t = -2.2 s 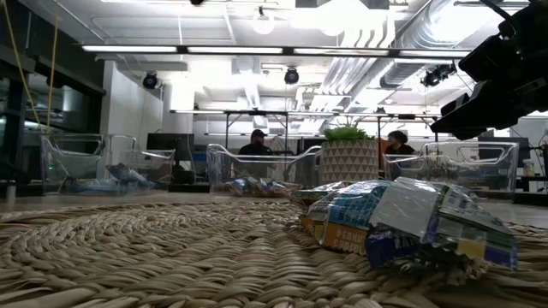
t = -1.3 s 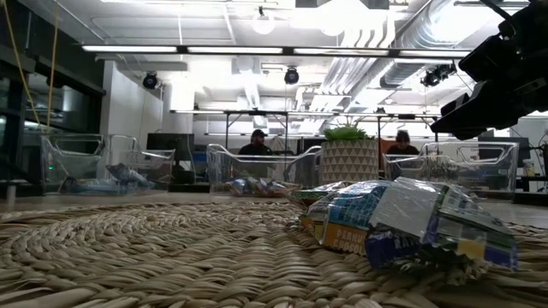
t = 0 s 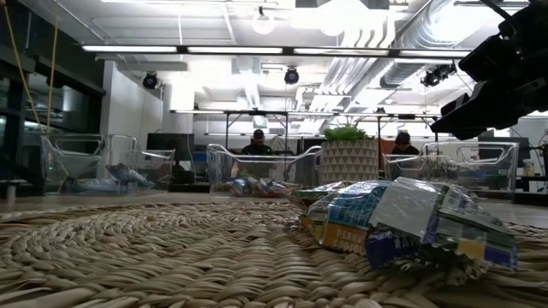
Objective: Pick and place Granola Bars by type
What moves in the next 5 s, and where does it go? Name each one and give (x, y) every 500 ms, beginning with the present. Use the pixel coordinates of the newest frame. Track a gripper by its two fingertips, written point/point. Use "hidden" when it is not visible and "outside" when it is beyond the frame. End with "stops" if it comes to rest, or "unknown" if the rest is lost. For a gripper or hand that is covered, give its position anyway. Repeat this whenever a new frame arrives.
robot's right gripper: (434, 130)/(433, 130) (434, 130)/(433, 130) (434, 130)/(433, 130) (425, 131)/(425, 131) (419, 112)/(418, 112) (409, 70)/(408, 71) (384, 10)/(384, 11) outside (478, 23)/(473, 25) (481, 50)/(402, 68) (546, 175)/(427, 167)

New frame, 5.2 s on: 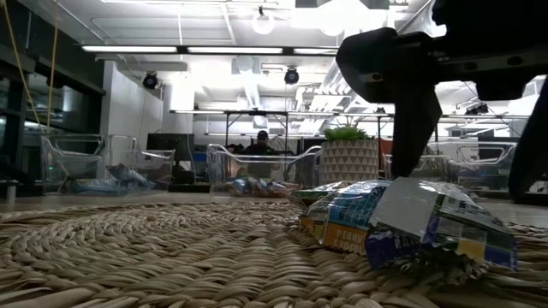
robot's right gripper: (513, 192)/(411, 177) (531, 242)/(422, 218) (482, 249)/(421, 236) (479, 212)/(455, 212) outside outside outside outside outside outside outside

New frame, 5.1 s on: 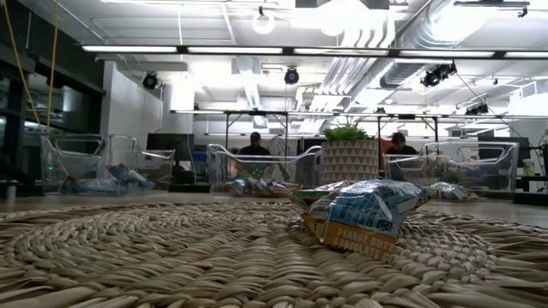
white and purple granola bar: hidden hidden hidden hidden hidden hidden (149, 33) (141, 74) (129, 115) (126, 151) (125, 173)
robot's left gripper: outside outside outside outside outside outside (167, 10)/(169, 9) (154, 73)/(157, 72) (143, 123)/(146, 122) (141, 151)/(145, 150) (131, 173)/(135, 173)
robot's right gripper: outside outside outside outside outside/(268, 12) (288, 52)/(296, 67) (370, 98)/(373, 116) (416, 103)/(412, 124) (428, 99)/(422, 121) (420, 101)/(416, 121) (416, 101)/(413, 121)

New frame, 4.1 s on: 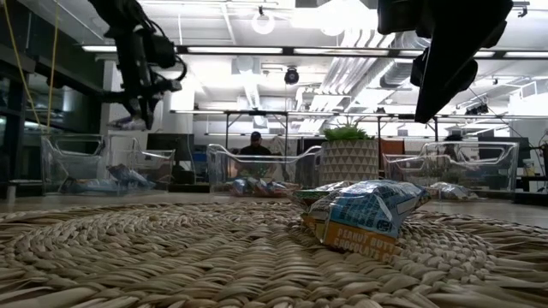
white and purple granola bar: (127, 123) (125, 157) (125, 174) (126, 175) stops
robot's left gripper: (144, 128)/(147, 128) (142, 157)/(145, 157) (130, 174)/(136, 173) (129, 172)/(149, 168) (159, 115)/(175, 103) (179, 4)/outside outside outside outside outside outside
robot's right gripper: (427, 99)/(421, 121) (417, 101)/(414, 121) (416, 101)/(413, 121) (416, 101)/(413, 121) (416, 102)/(413, 121) (414, 102)/(411, 121) (413, 102)/(410, 121) stops

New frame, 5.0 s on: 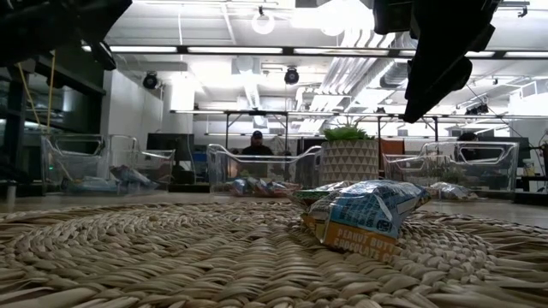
robot's left gripper: outside (133, 6)/(133, 6) (138, 19)/(138, 19) (140, 63)/(140, 63) (138, 75)/(138, 75) (134, 99)/(134, 99) stops
robot's right gripper: (410, 103)/(409, 121) (410, 103)/(409, 121) (409, 103)/(408, 121) (410, 104)/(408, 121) (411, 103)/(409, 121) (410, 103)/(408, 121) (409, 74)/(383, 93) (426, 42)/(369, 66) (437, 160)/(371, 152) (431, 183)/(368, 167) (440, 185)/(372, 168)

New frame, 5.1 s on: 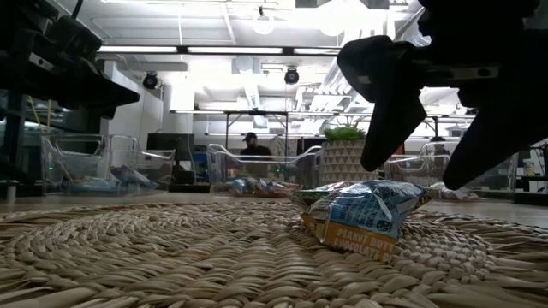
blue and orange peanut butter granola bar: (363, 217) (363, 212) (371, 210) (384, 210) (389, 176) (372, 35) hidden hidden hidden (414, 81) (431, 133)
robot's right gripper: (442, 185)/(372, 168) (436, 219)/(369, 195) (420, 219)/(375, 204) (434, 230)/(409, 223) (434, 221)/(418, 219) outside outside outside (379, 12)/(383, 13) (395, 63)/(399, 64) (424, 139)/(429, 139)

